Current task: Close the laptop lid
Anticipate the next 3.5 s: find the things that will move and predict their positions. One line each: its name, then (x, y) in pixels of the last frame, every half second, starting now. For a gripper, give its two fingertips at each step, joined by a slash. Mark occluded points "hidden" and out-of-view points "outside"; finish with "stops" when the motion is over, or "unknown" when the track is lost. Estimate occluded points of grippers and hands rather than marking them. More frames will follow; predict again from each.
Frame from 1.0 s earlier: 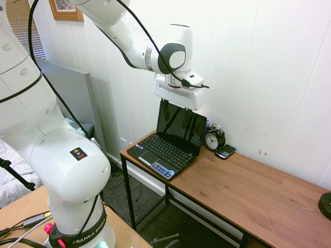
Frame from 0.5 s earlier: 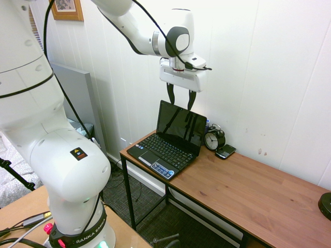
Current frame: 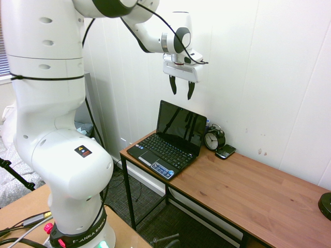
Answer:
black laptop: (170, 141) (170, 141) (170, 141) (170, 141) (170, 141) (166, 144) (162, 153) (161, 154)
gripper: (189, 98)/(177, 93) (191, 107)/(180, 101) (189, 108)/(182, 104) (187, 111)/(183, 109) (182, 113)/(182, 113) (176, 116)/(176, 116) (166, 134)/(166, 134) (162, 149)/(162, 149)

